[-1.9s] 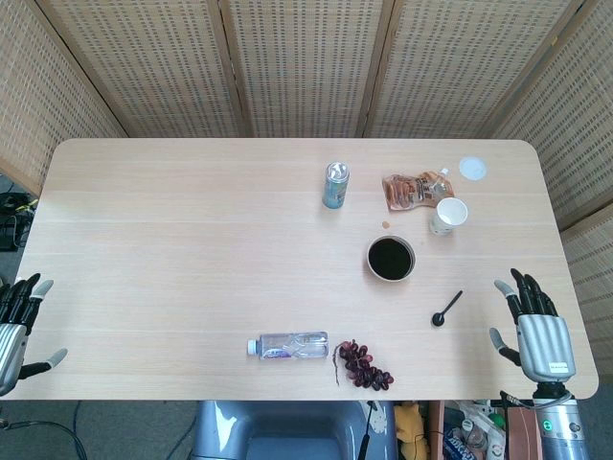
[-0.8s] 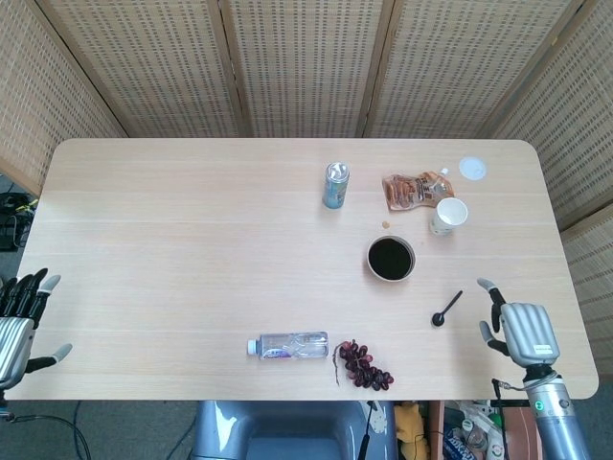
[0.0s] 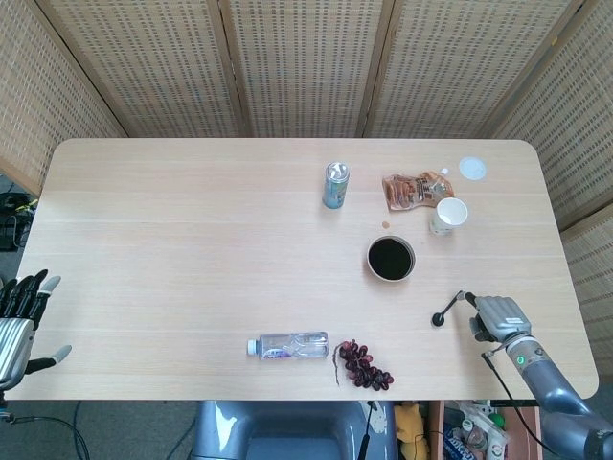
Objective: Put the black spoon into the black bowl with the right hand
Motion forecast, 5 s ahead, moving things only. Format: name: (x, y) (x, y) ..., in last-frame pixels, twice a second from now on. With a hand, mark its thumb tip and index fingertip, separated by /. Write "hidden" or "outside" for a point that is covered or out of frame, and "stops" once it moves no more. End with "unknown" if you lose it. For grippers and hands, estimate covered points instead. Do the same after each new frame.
black spoon: (445, 310) (445, 310) (445, 310) (433, 304) (416, 309) (412, 310) (413, 317) (421, 316) (429, 312) stops
right robot hand: (471, 319)/(459, 294) (474, 321)/(463, 300) (470, 319)/(459, 299) (452, 318)/(440, 297) (433, 326)/(417, 305) (432, 339)/(415, 318) (438, 345)/(422, 325) (446, 340)/(431, 321) (459, 324)/(444, 305) (450, 325)/(436, 305) (450, 336)/(437, 316)

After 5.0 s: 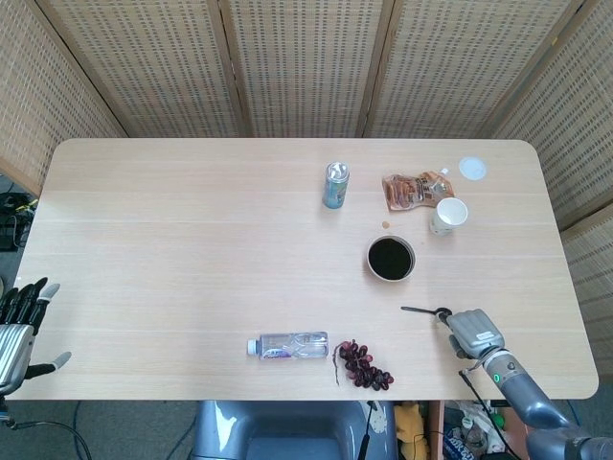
black spoon: (430, 311) (432, 311) (429, 298) stops
left robot hand: (70, 354)/(58, 285) (69, 355)/(58, 286) (67, 357)/(55, 288) (65, 356)/(52, 287) (60, 352)/(47, 283) (56, 351)/(42, 283) (54, 353)/(40, 284) stops
right robot hand: (450, 336)/(437, 316) (458, 336)/(443, 318) (458, 328)/(444, 311) (450, 325)/(440, 305) (435, 321)/(426, 299) (422, 314)/(409, 296) (413, 310)/(400, 297) stops

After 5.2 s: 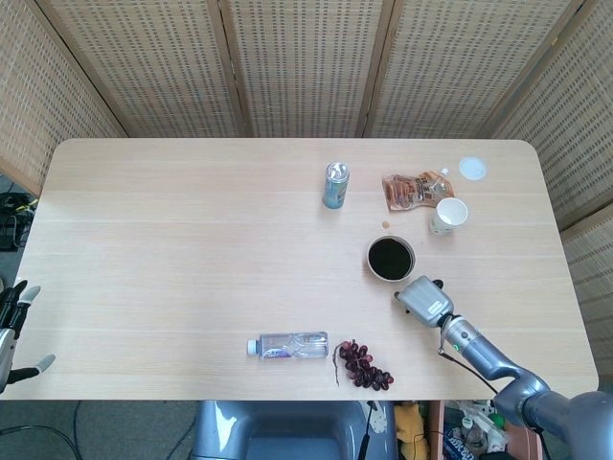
black spoon: (426, 294) (422, 291) (426, 295) (424, 293) (415, 286) (400, 277) (390, 267) (392, 264) (397, 258) (390, 265) (391, 260)
right robot hand: (410, 309)/(400, 300) (411, 309)/(401, 301) (414, 312)/(405, 303) (412, 309)/(405, 299) (401, 301)/(396, 291) (386, 290)/(381, 280) (372, 276)/(368, 266) (374, 273)/(370, 263) (379, 265)/(376, 256) (372, 274)/(368, 264) (373, 268)/(370, 258)

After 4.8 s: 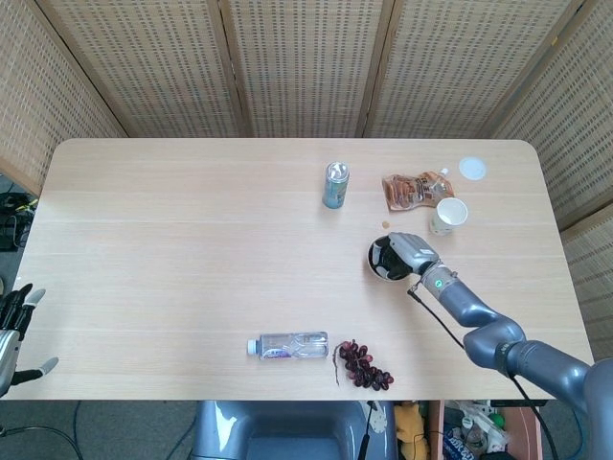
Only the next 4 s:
black spoon: (396, 261) (384, 260) (395, 260) (387, 262) (393, 263) (389, 271) stops
left robot hand: (57, 358)/(44, 289) (56, 360)/(43, 291) (57, 358)/(45, 289) (53, 362)/(40, 293) (56, 361)/(42, 292) (56, 361)/(42, 292) (52, 357)/(35, 289) (47, 353)/(30, 285) (55, 355)/(39, 287)
right robot hand: (377, 268)/(374, 259) (367, 267)/(362, 258) (378, 268)/(374, 259) (370, 270)/(366, 260) (375, 271)/(372, 261) (379, 282)/(372, 260) (380, 281)/(374, 253) (419, 287)/(419, 255) (462, 311)/(460, 265)

